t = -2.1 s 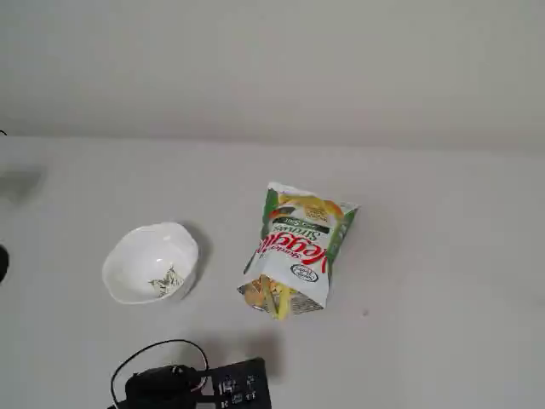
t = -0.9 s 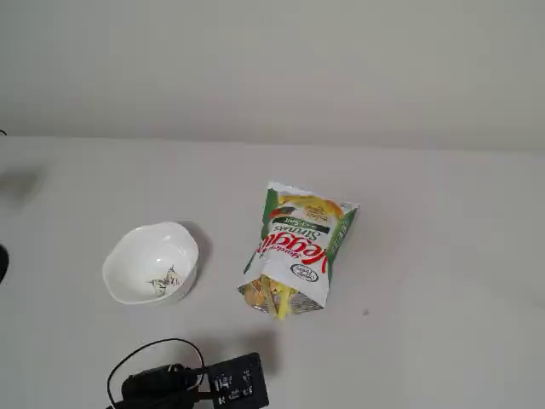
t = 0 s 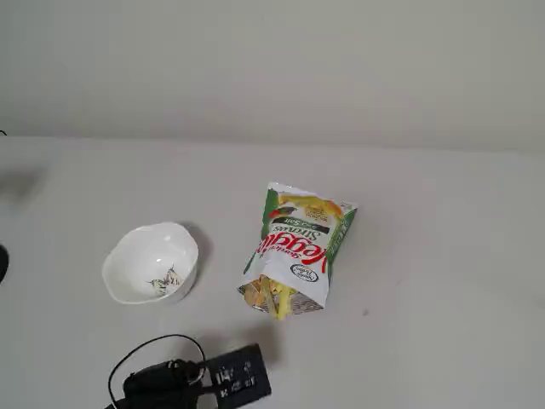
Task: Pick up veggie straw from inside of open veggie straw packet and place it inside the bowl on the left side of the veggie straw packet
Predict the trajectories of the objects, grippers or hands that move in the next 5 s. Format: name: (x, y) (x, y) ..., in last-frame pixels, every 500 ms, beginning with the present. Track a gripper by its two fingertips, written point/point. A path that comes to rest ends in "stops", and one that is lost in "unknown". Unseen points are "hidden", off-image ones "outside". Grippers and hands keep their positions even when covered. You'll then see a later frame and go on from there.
yellow veggie straw: (284, 302) (284, 302) (284, 302) hidden hidden (297, 306) (290, 305) (266, 299) (223, 285) (180, 271) (161, 267)
black robot gripper: outside (227, 381)/(220, 374) (281, 322)/(265, 307) (292, 312)/(273, 299) (295, 311)/(281, 300) (298, 310)/(288, 302) (292, 310)/(284, 303) (268, 305)/(260, 298) (225, 291)/(217, 284) (183, 276)/(175, 270) (165, 271)/(156, 265)

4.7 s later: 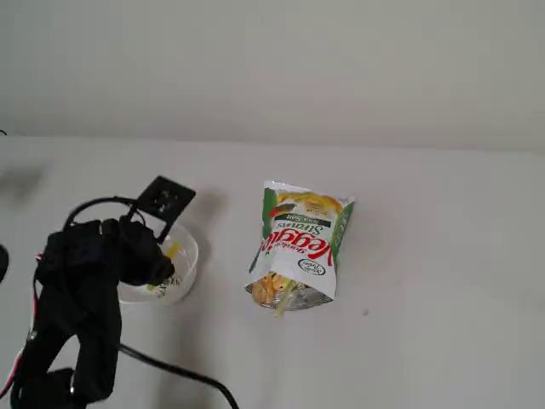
yellow veggie straw: (163, 266) (159, 267) (156, 269) (168, 274) (167, 277) stops
black robot gripper: (166, 270)/(158, 264) (164, 272)/(155, 265) (161, 273)/(153, 266) (162, 276)/(146, 264) (160, 284)/(143, 270) (162, 300)/(149, 288) (176, 353)/(167, 344) outside outside outside outside

